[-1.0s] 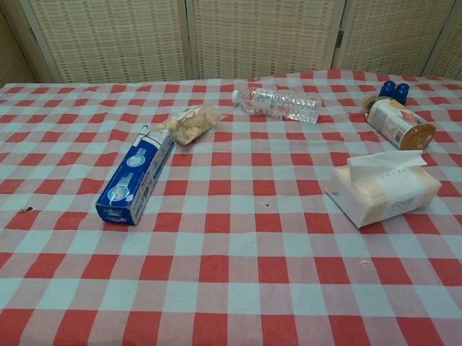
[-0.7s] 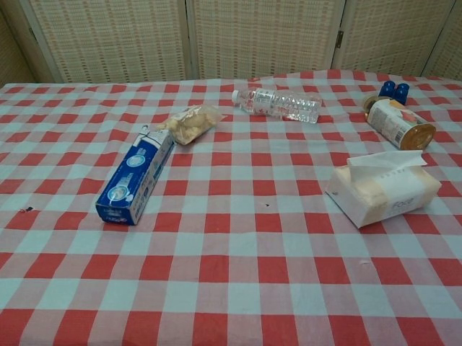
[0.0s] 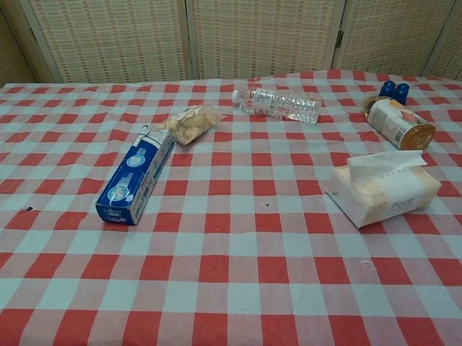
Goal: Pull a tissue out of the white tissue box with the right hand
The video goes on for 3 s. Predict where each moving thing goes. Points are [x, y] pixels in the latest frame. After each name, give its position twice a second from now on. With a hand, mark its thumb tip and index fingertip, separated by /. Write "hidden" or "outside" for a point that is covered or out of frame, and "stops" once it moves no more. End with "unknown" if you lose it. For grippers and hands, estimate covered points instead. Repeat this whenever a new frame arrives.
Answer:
white tissue: [385, 164] [385, 164] [383, 165] [386, 165] [429, 161] [452, 185] hidden
right robot hand: outside [430, 187]/[405, 128] [380, 187]/[369, 153] [395, 152]/[384, 151] [441, 112]/[427, 110] outside outside

